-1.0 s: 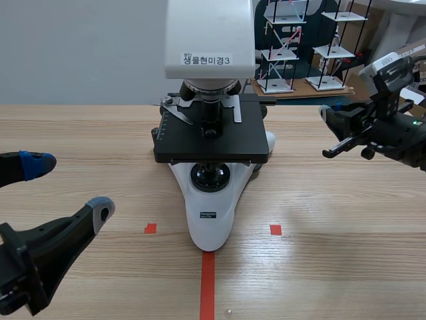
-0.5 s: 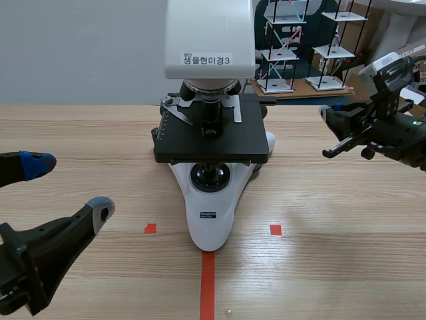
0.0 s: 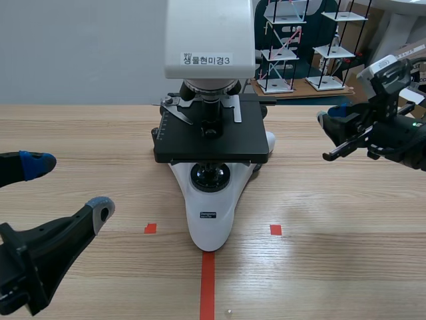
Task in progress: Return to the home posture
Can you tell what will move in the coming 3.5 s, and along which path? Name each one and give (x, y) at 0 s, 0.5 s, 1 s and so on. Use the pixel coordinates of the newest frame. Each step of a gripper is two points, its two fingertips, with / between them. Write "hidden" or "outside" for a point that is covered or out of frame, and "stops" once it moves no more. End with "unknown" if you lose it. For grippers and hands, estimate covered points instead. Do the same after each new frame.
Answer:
robot's right gripper: (327, 116)/(336, 111) (319, 136)/(366, 112) (330, 177)/(386, 141) (337, 179)/(397, 138) stops

